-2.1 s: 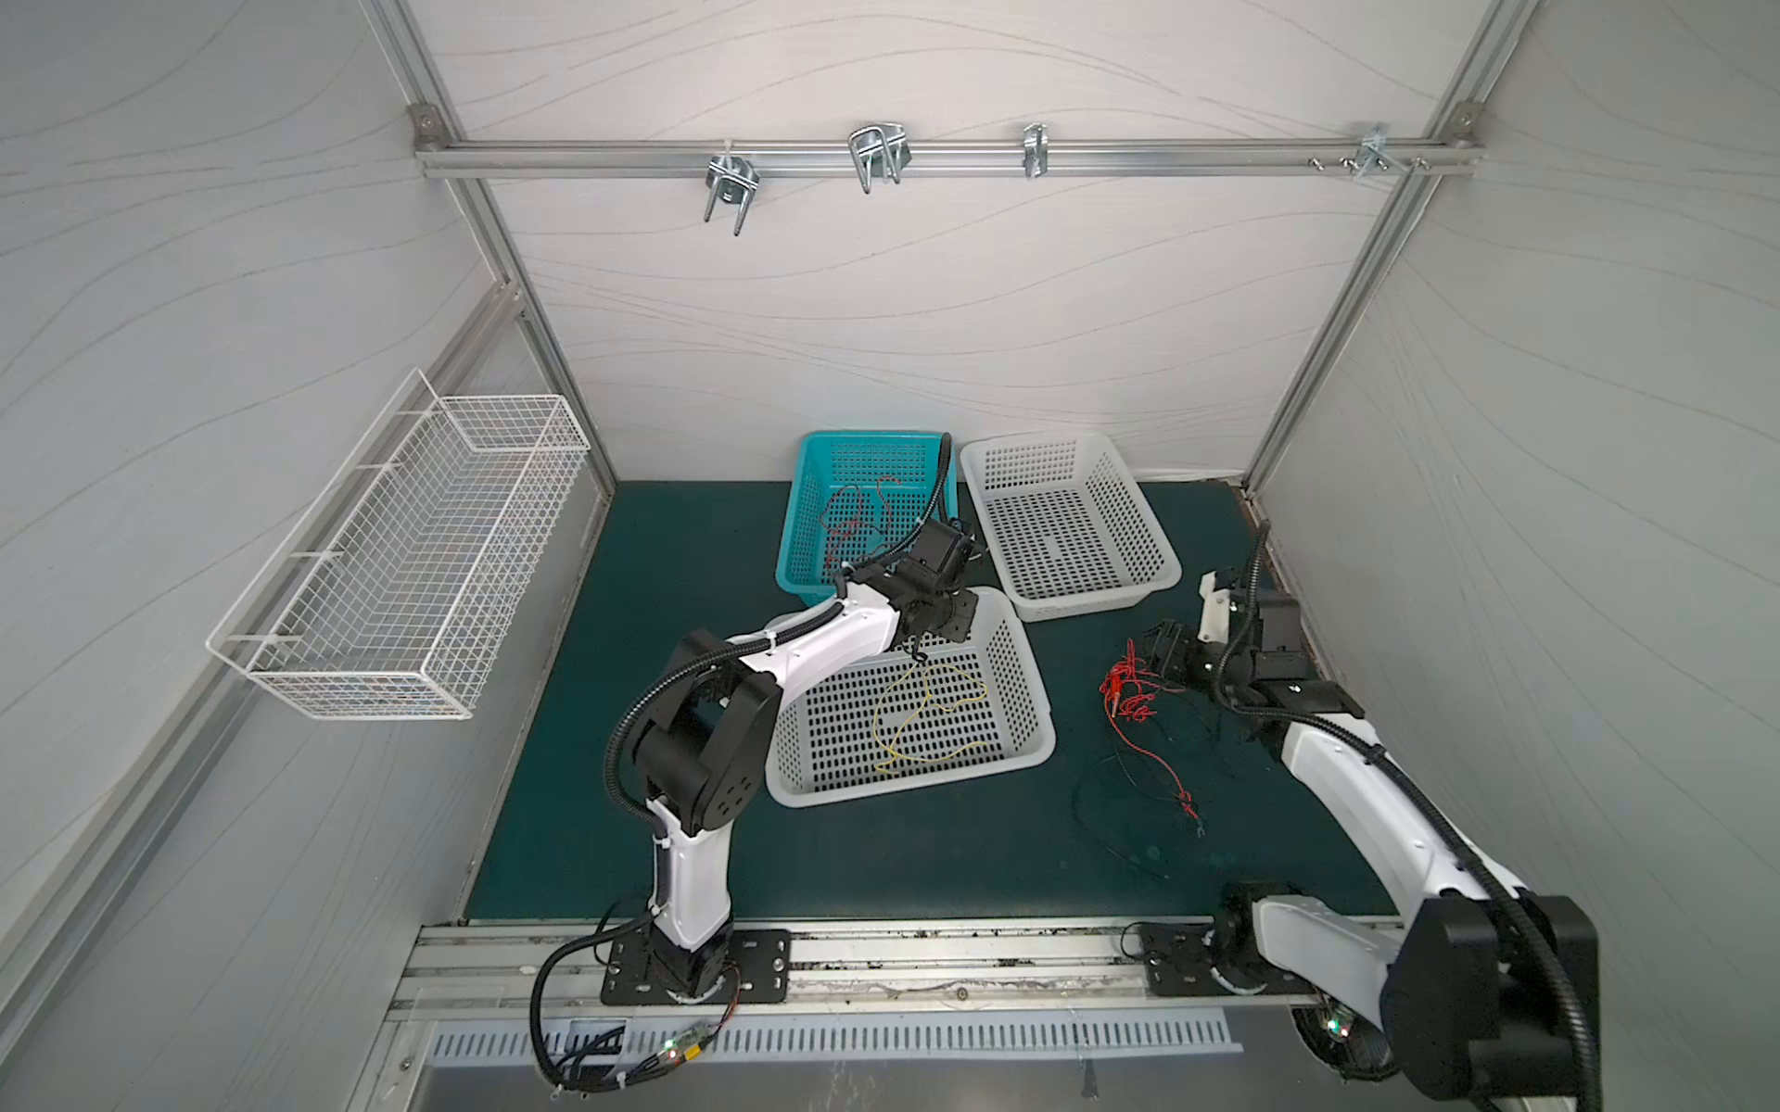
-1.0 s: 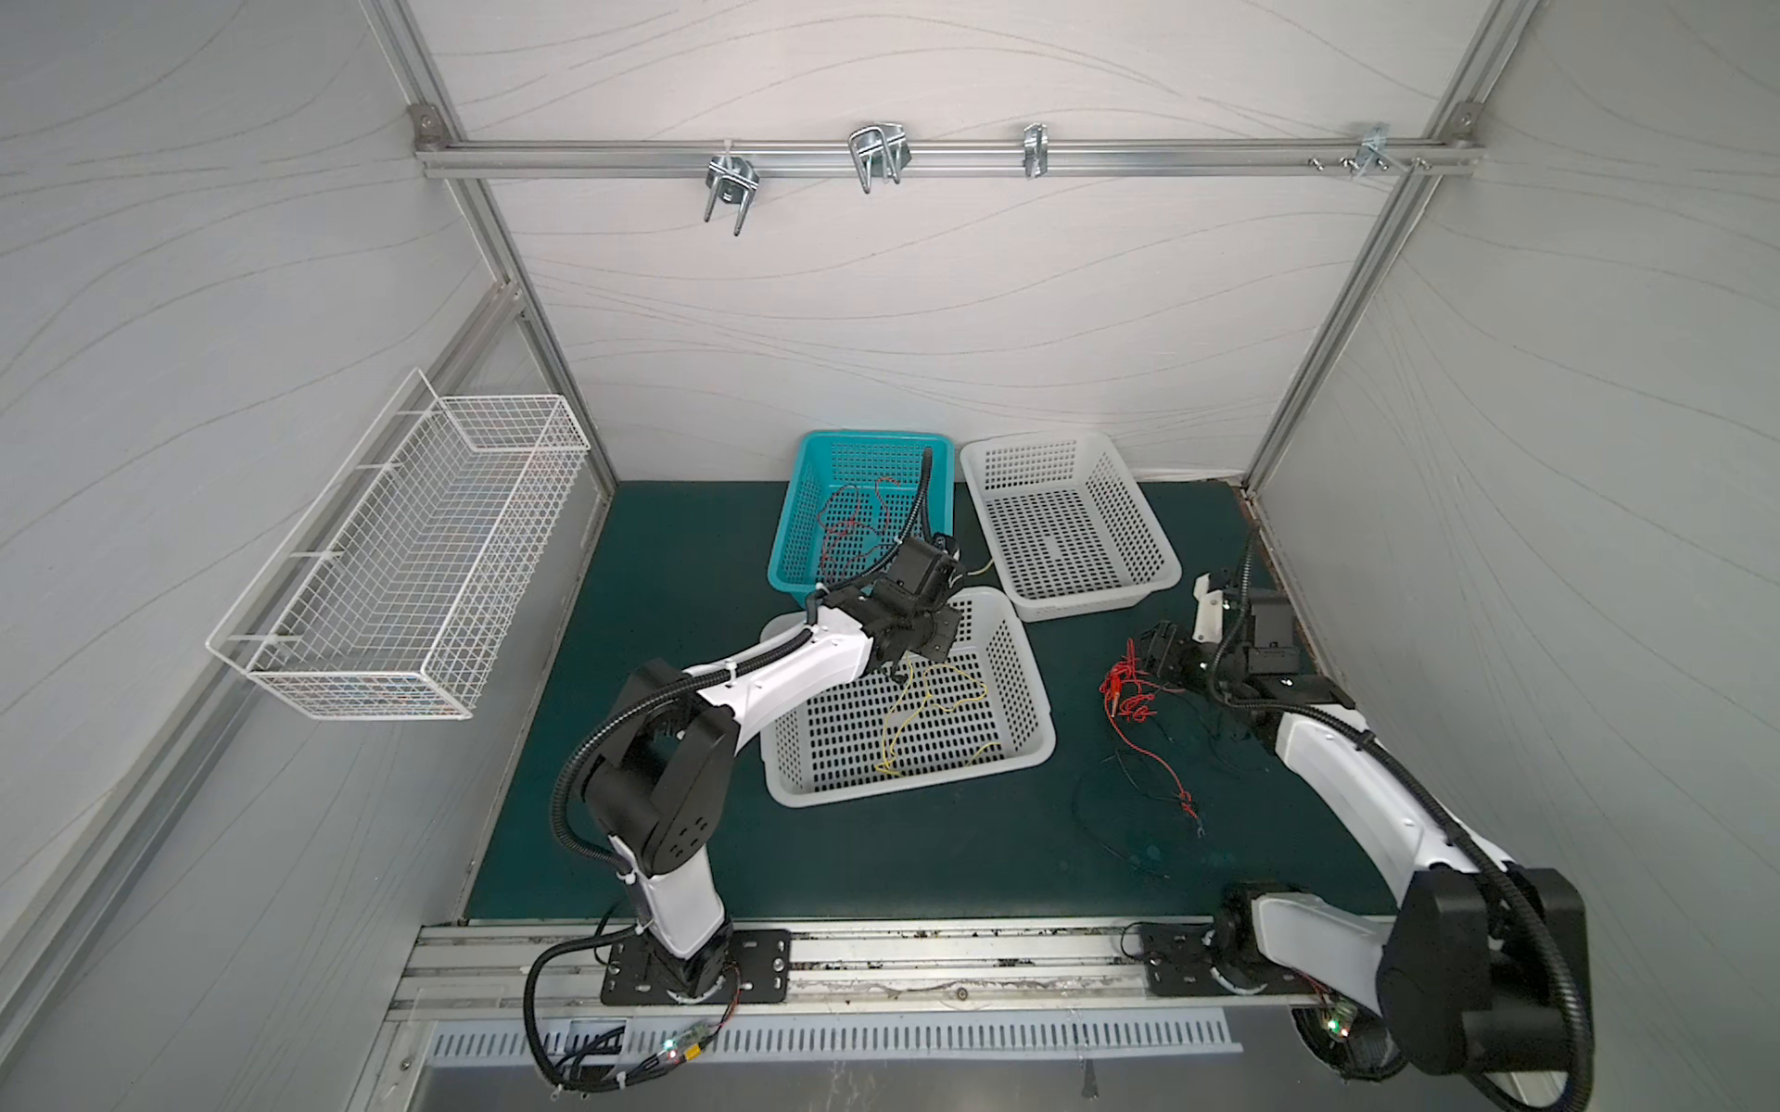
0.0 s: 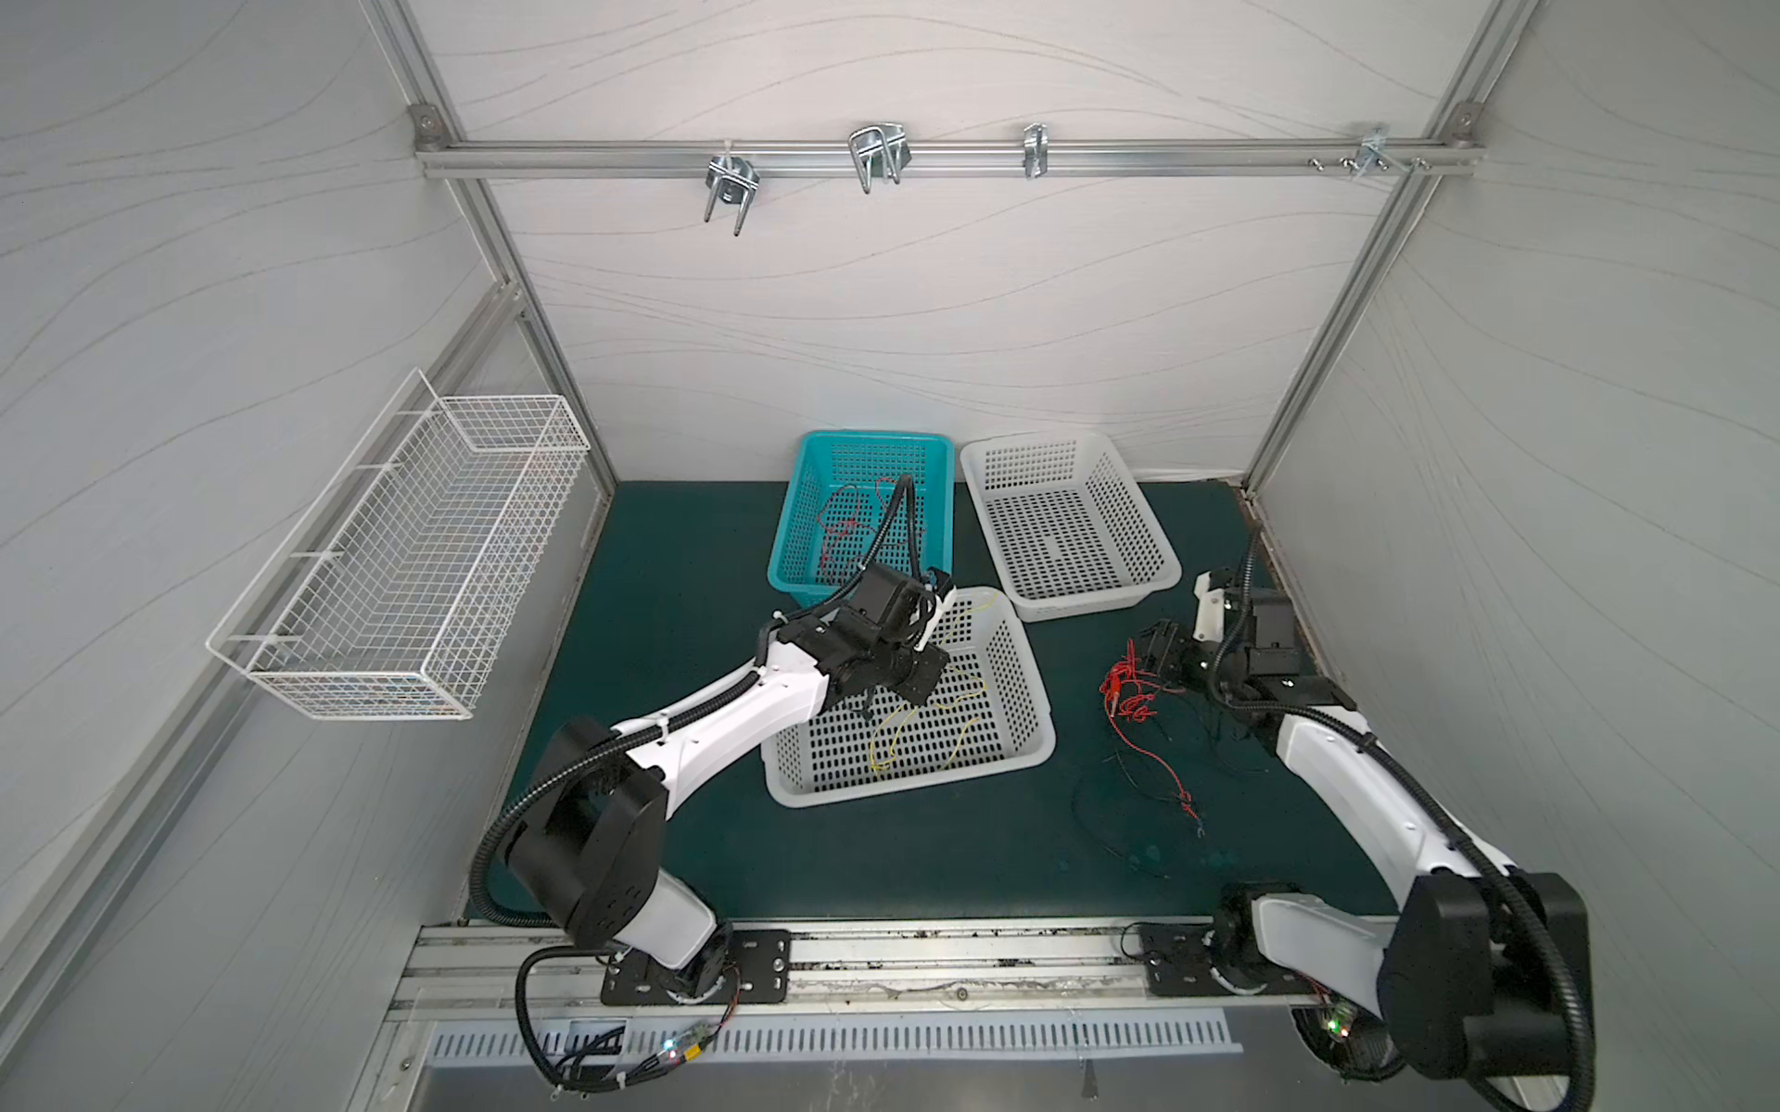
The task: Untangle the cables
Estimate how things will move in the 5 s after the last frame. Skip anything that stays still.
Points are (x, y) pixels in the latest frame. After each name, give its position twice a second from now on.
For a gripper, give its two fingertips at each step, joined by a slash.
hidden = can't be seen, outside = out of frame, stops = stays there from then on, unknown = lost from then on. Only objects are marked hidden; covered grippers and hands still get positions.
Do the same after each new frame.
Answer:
left gripper: (890, 703)/(901, 709) (865, 731)/(879, 737) (880, 712)/(907, 719) (935, 692)/(962, 690) (979, 691)/(1003, 680) (1002, 698)/(1024, 684) stops
right gripper: (1149, 664)/(1157, 639) (1149, 664)/(1157, 639) (1144, 666)/(1153, 642) (1146, 667)/(1155, 645) (1159, 677)/(1167, 656) (1171, 692)/(1180, 672) (1173, 688)/(1181, 668) (1165, 679)/(1173, 661) (1159, 682)/(1165, 671) (1150, 651)/(1156, 641) (1142, 620)/(1147, 611)

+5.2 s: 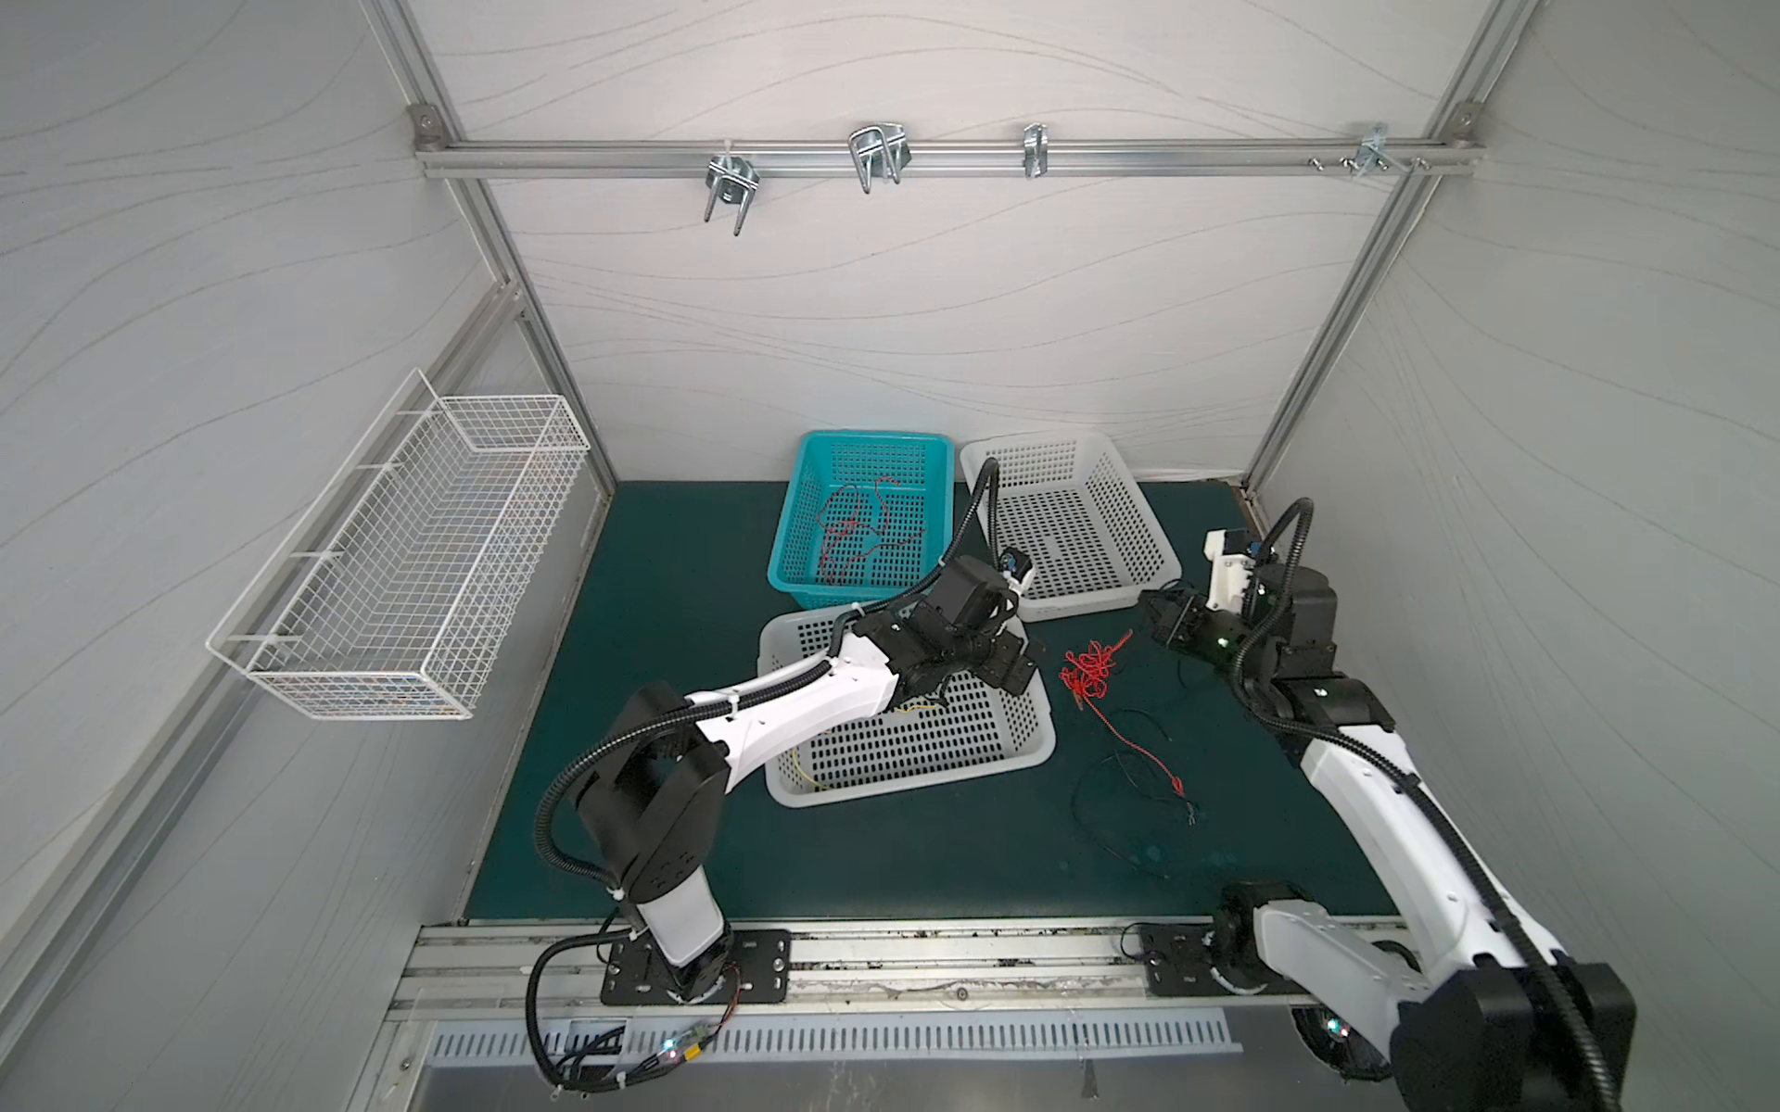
black cable: (1154, 653) (1149, 641) (1145, 629) (1140, 617) (1140, 636) (1110, 628) (1107, 580) (1116, 537) (1071, 513) (1036, 525) (1030, 554)
left gripper: (1010, 695)/(1032, 681) (1031, 691)/(1054, 672) (1054, 689)/(1078, 667) (1076, 687)/(1101, 662) (1094, 667)/(1109, 652) (1105, 619)/(1115, 609) (1119, 564)/(1127, 555) (1127, 528)/(1136, 520) (1086, 492)/(1094, 485) (1053, 502)/(1061, 498) (1037, 553)/(1047, 550)
right gripper: (1138, 606)/(1143, 598) (1136, 584)/(1141, 576) (1142, 566)/(1148, 558) (1149, 548)/(1154, 539) (1180, 579)/(1191, 551) (1168, 622)/(1179, 595) (1162, 655)/(1173, 630) (1159, 668)/(1170, 643) stops

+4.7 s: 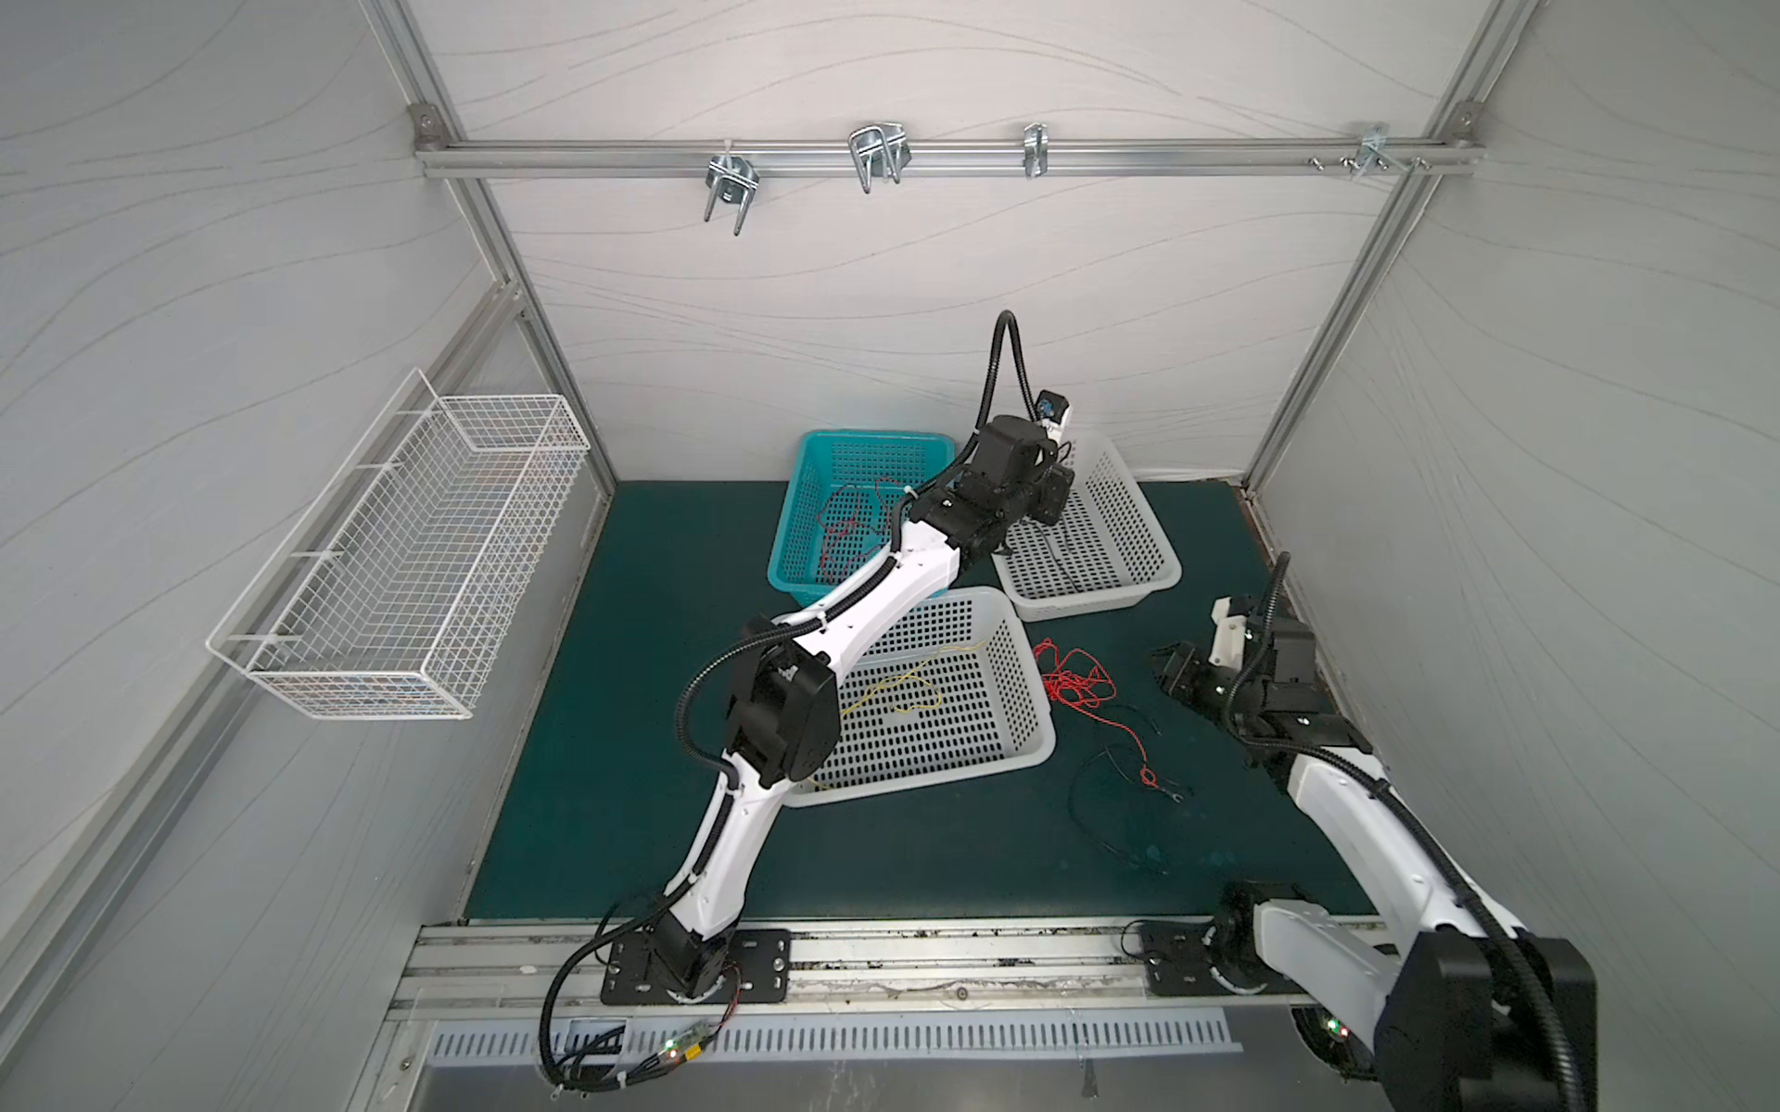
black cable: (1121, 787) (1121, 787) (1121, 787) (1121, 787) (1121, 787) (1121, 787) (1121, 787) (1121, 787) (1121, 787) (1113, 773) (1103, 715)
left gripper: (1049, 520)/(1057, 517) (1029, 575)/(1040, 573) (1024, 605)/(1047, 596) (1031, 609)/(1059, 595) (1011, 602)/(1039, 588) (1007, 626)/(1035, 612) (1004, 634)/(1032, 620) (1001, 639)/(1029, 625) stops
right gripper: (1154, 676)/(1165, 651) (1151, 673)/(1163, 648) (1155, 667)/(1166, 642) (1158, 671)/(1169, 646) (1156, 699)/(1167, 674) (1140, 741)/(1151, 716) (1138, 770)/(1146, 745) (1143, 745)/(1151, 720) (1135, 773)/(1143, 751) (1130, 762)/(1136, 750) (1129, 697)/(1135, 686)

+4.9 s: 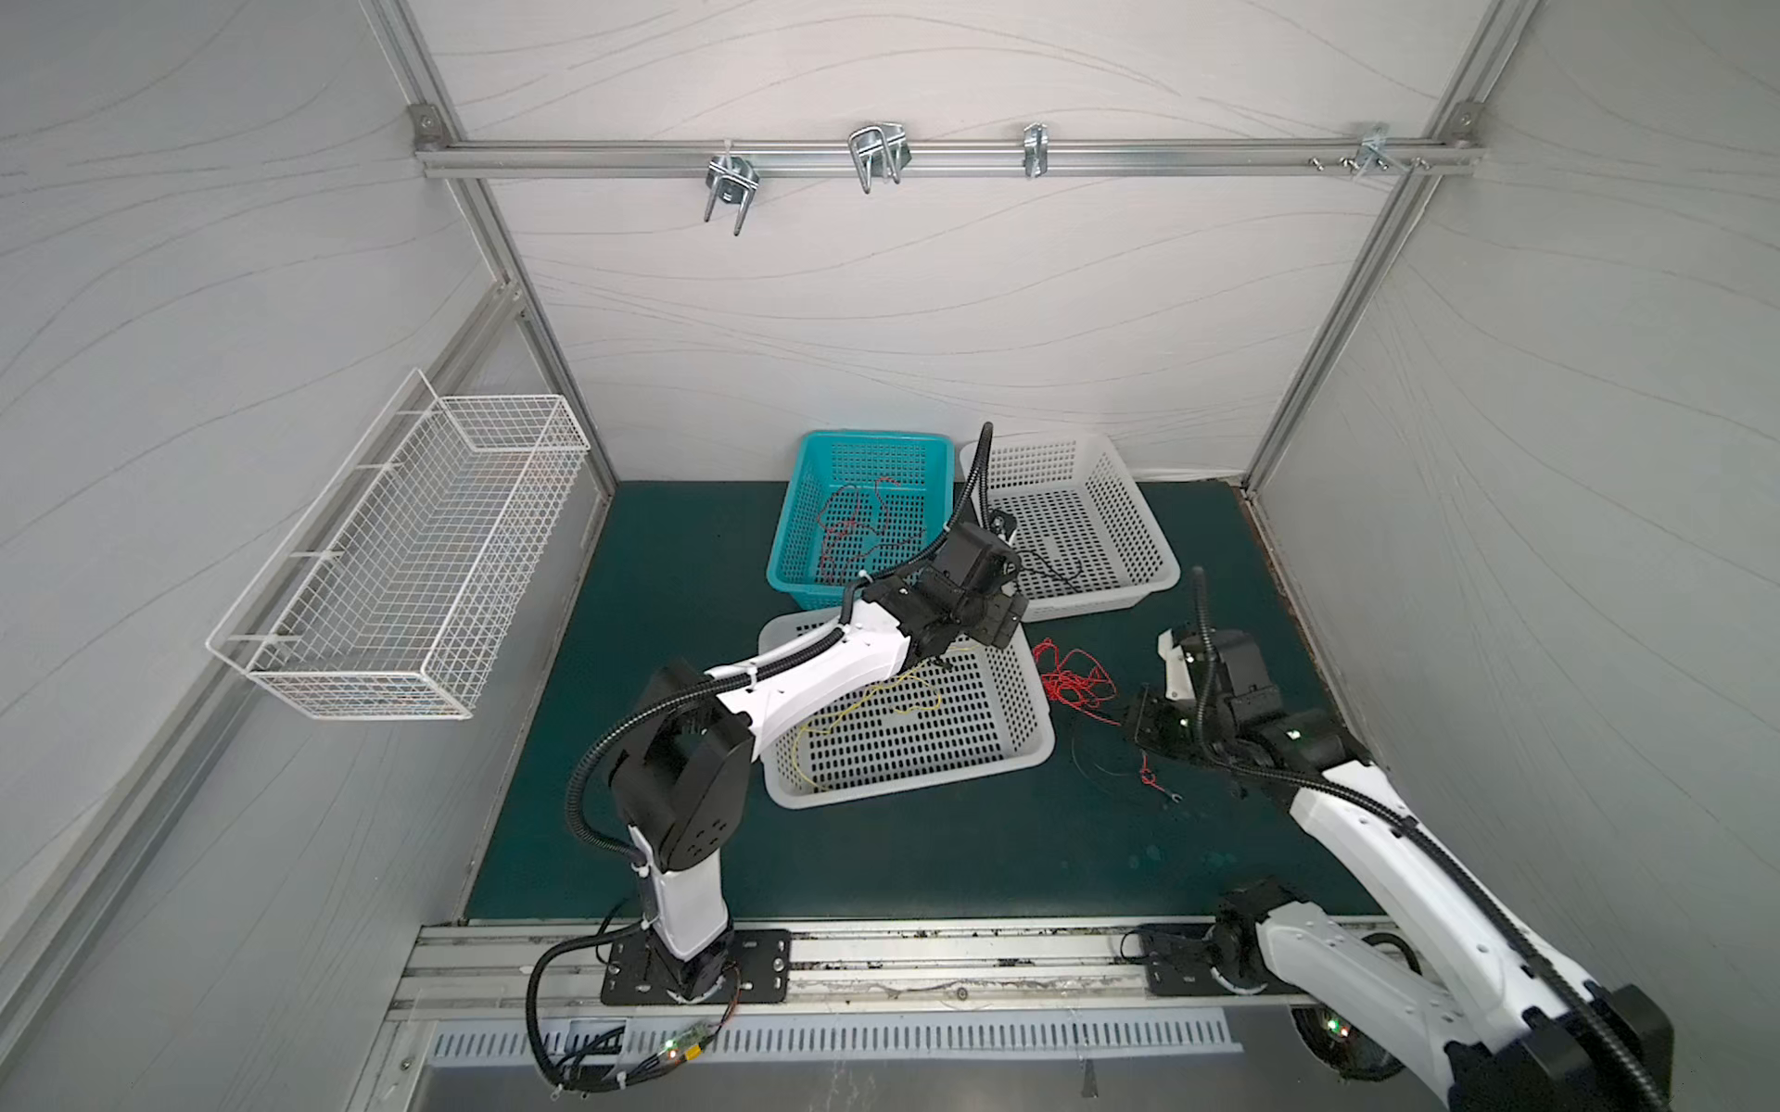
black cable: (1107, 742) (1092, 641) (1115, 540) (1131, 479) (1090, 509) (1072, 545) stops
left gripper: (990, 648)/(1018, 634) (995, 654)/(1020, 636) (985, 661)/(1013, 642) (982, 667)/(1010, 647) (982, 672)/(1010, 650) (982, 673)/(1010, 651) (982, 678)/(1010, 656) (986, 680)/(1014, 658) (989, 685)/(1017, 663) (992, 683)/(1018, 660) (1005, 679)/(1028, 659)
right gripper: (1132, 723)/(1138, 712) (1121, 624)/(1126, 615) (1164, 526)/(1170, 518) (1168, 447)/(1174, 439) (1106, 478)/(1111, 470) (1073, 533)/(1078, 519) (1073, 563)/(1082, 541) (1071, 647)/(1080, 622) (1059, 676)/(1067, 653) (1064, 672)/(1071, 658) (1086, 666)/(1092, 655)

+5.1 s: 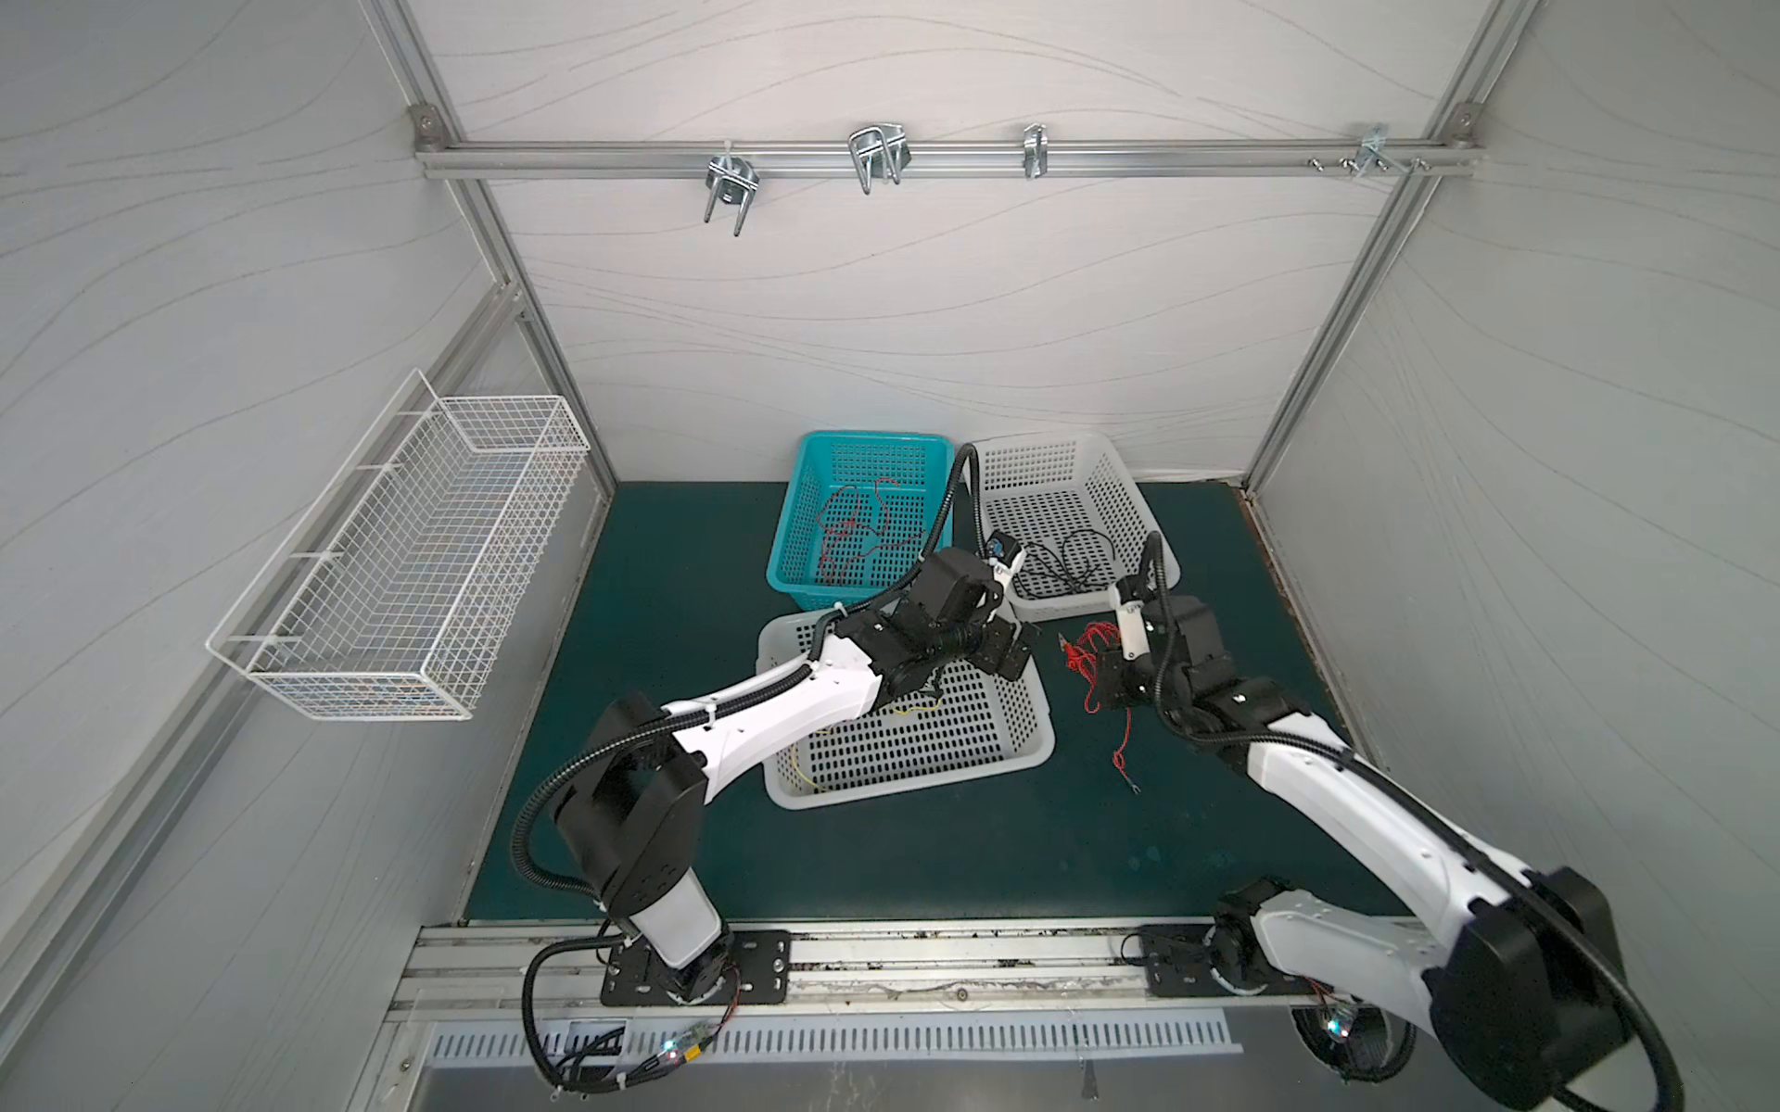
left gripper: (1010, 678)/(1032, 659) (1032, 676)/(1054, 642) (1054, 670)/(1076, 634) (1075, 674)/(1095, 642) (1082, 667)/(1101, 642) (1085, 653)/(1096, 642) (1096, 648)/(1107, 639) (1118, 631)/(1126, 623) stops
right gripper: (1093, 664)/(1099, 653) (1099, 662)/(1104, 653) (1096, 659)/(1101, 651) (1096, 667)/(1102, 659) (1099, 667)/(1104, 659) (1099, 667)/(1104, 659) (1101, 684)/(1107, 662) (1146, 687)/(1154, 662) (1146, 689)/(1151, 662) (1128, 687)/(1134, 662) (1123, 682)/(1129, 658)

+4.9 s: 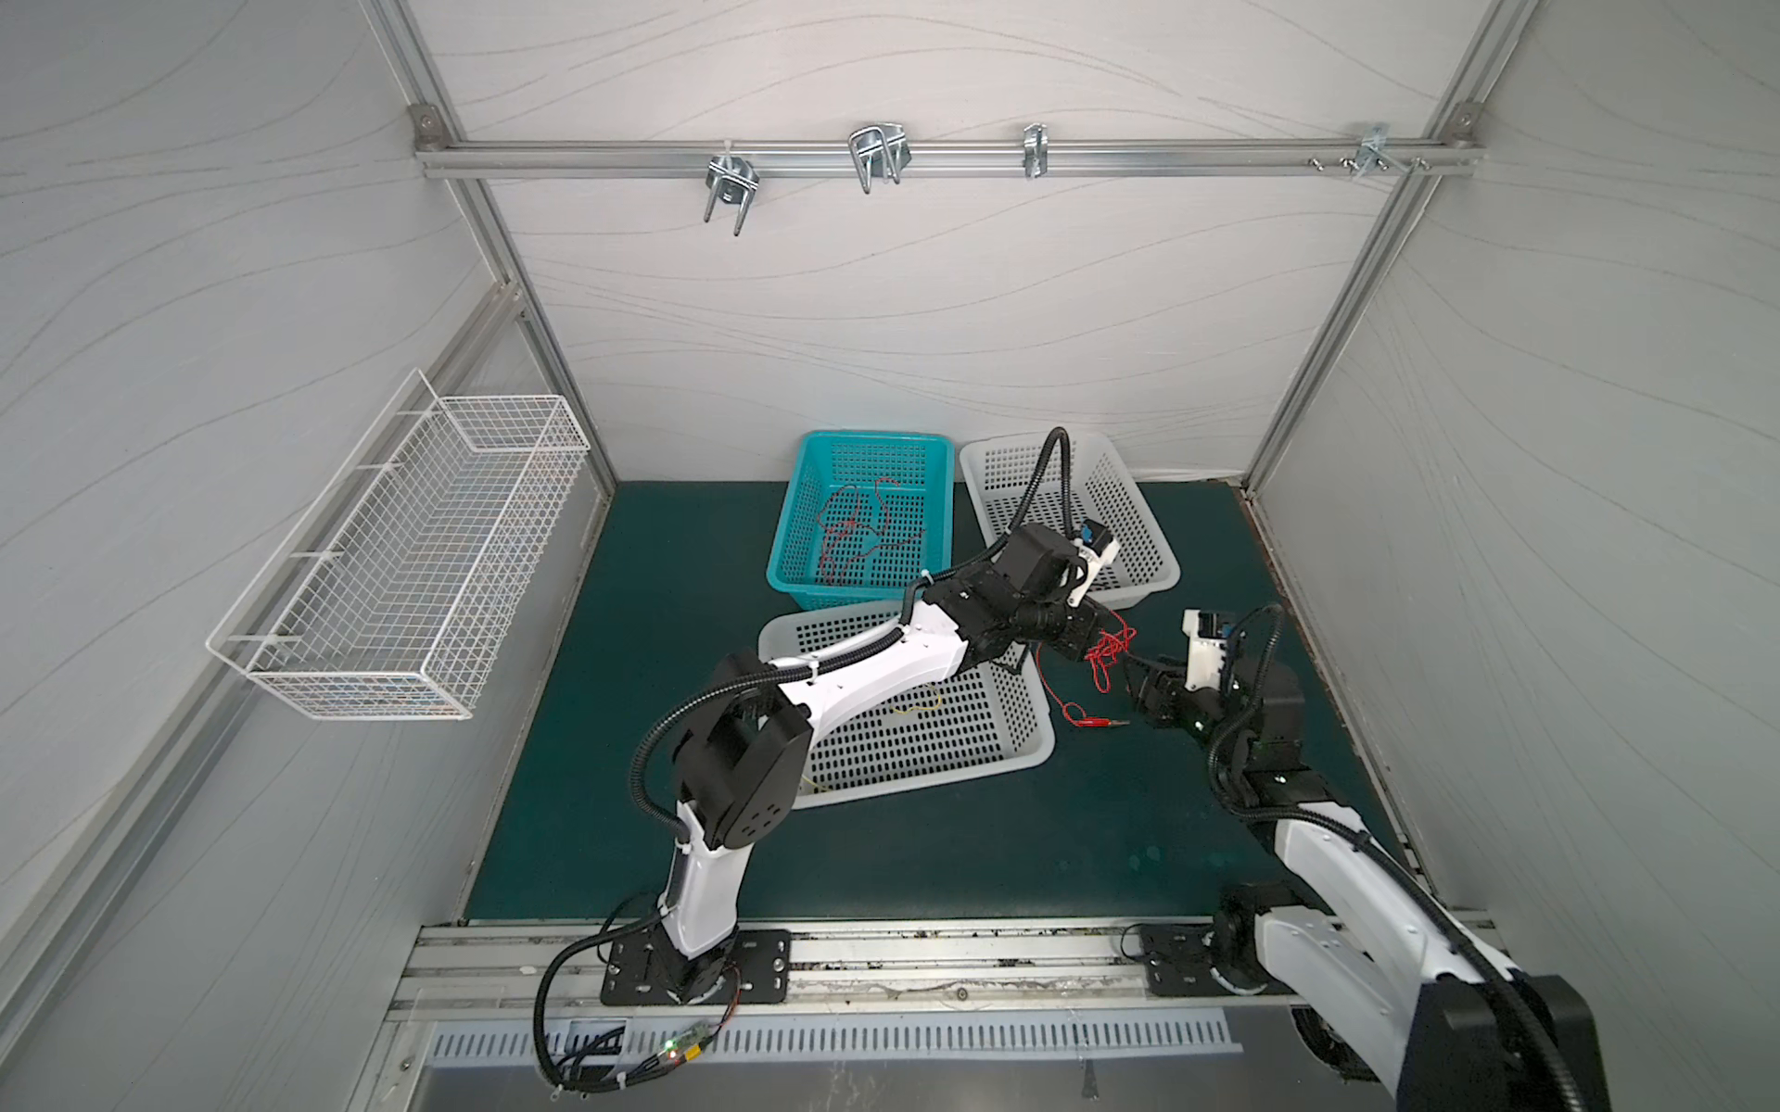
red cable with clips: (1093, 687) (1090, 687) (1093, 684) (1118, 677) (1150, 662) (1148, 668) (1138, 673) (1138, 662) stops
bundled red cable: (1110, 651) (1104, 648) (1107, 642) (1068, 612) (1064, 619) (1067, 596) (979, 537) (917, 552) (896, 553) (884, 556) (877, 556)
left gripper: (1112, 628)/(1121, 620) (1110, 628)/(1118, 620) (1104, 623)/(1112, 614) (1063, 611)/(1073, 605) (1056, 624)/(1067, 619) (1048, 602)/(1057, 594) (965, 545)/(974, 537) (910, 560)/(924, 557) (896, 570)/(923, 567) (937, 591)/(963, 572) (1026, 655)/(1051, 626)
right gripper: (1126, 687)/(1132, 662) (1110, 664)/(1118, 642) (1121, 648)/(1126, 639) (1160, 648)/(1166, 639) (1188, 657)/(1194, 648) (1175, 685)/(1183, 675) (1163, 692)/(1171, 681) (1170, 664)/(1179, 652) (1165, 653)/(1174, 642) stops

